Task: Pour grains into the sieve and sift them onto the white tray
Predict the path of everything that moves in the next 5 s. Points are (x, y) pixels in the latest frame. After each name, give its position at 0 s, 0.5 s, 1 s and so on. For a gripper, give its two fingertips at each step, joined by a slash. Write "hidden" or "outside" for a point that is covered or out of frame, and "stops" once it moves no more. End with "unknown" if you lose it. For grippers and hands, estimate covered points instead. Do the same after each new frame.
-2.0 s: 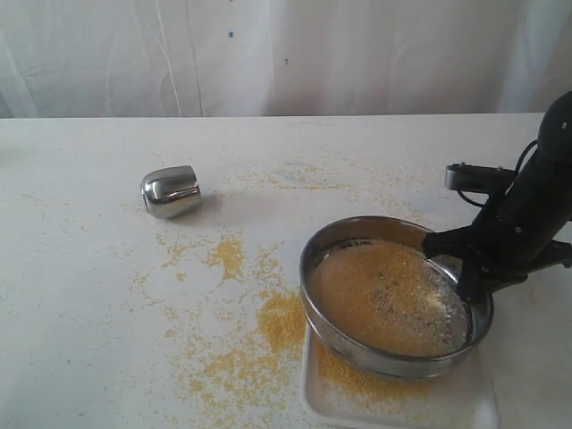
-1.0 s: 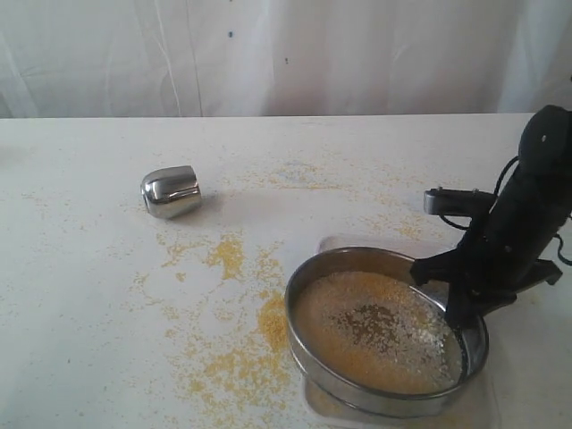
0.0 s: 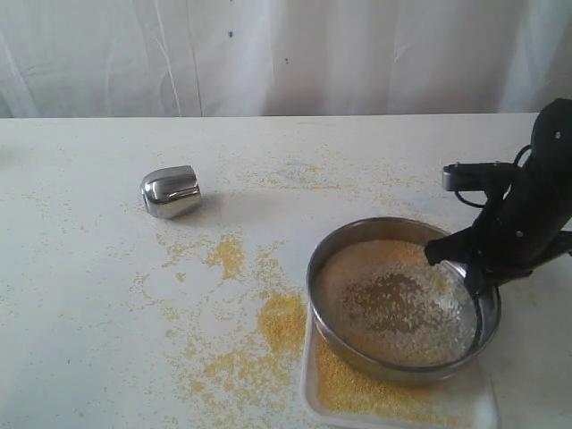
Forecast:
round metal sieve: (403, 300) (397, 301) (402, 317) (399, 307) (390, 261) (398, 282) (403, 290) (396, 264) (393, 275) (390, 273) (389, 267)
robot's right gripper: (469, 296)/(472, 295) (464, 298)/(468, 298) (472, 310)/(476, 310) (464, 290)/(468, 290) (454, 275)/(458, 275) (462, 282)/(465, 283) (471, 273)/(475, 273) (471, 291)/(475, 291) (462, 266)/(466, 267) (462, 286)/(466, 287) (463, 293)/(467, 294)

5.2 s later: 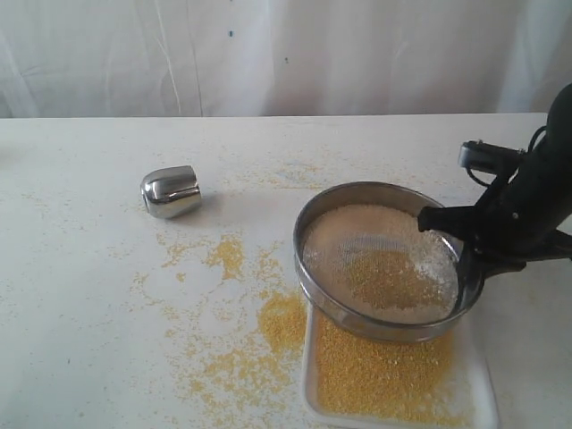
round metal sieve: (389, 262) (391, 296) (390, 275) (393, 266) (399, 269) (403, 289) (401, 264) (400, 243) (399, 254) (398, 272) (394, 286)
robot's right gripper: (460, 280)/(463, 281) (467, 302)/(471, 303) (464, 303)/(468, 304) (459, 276)/(463, 277) (475, 294)/(479, 295) (473, 278)/(477, 279) (479, 291)/(483, 292) (469, 245)/(473, 245) (487, 176)/(491, 176) (486, 209)/(490, 209) (465, 280)/(469, 280)

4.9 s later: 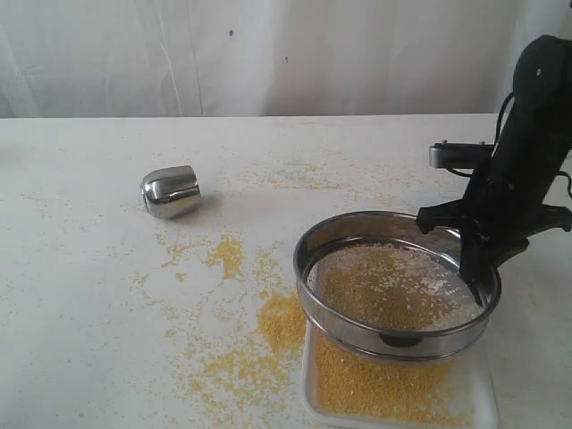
round metal sieve: (397, 287) (394, 282) (395, 291) (396, 294) (395, 285) (392, 278) (392, 281) (391, 285) (388, 289) (387, 290) (384, 294)
robot's right gripper: (467, 282)/(471, 282) (466, 280)/(470, 280) (468, 301)/(472, 301) (466, 307)/(470, 307) (455, 269)/(459, 269) (464, 282)/(468, 283) (465, 278)/(468, 278) (460, 285)/(463, 285) (446, 289)/(475, 290) (455, 229)/(485, 228) (518, 182)/(518, 182)

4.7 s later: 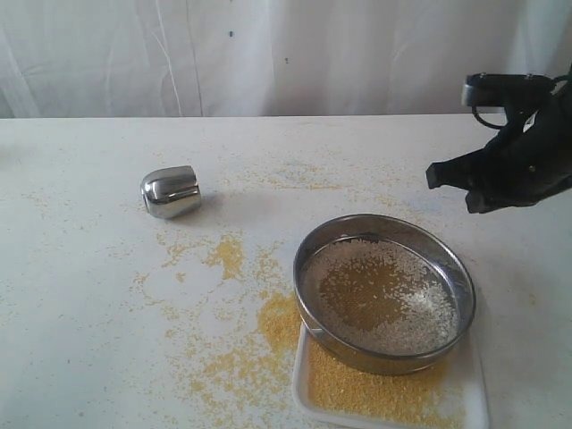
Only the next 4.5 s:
robot's right gripper: (471, 206)/(474, 206) (562, 182)/(563, 182) outside outside outside outside outside outside stops

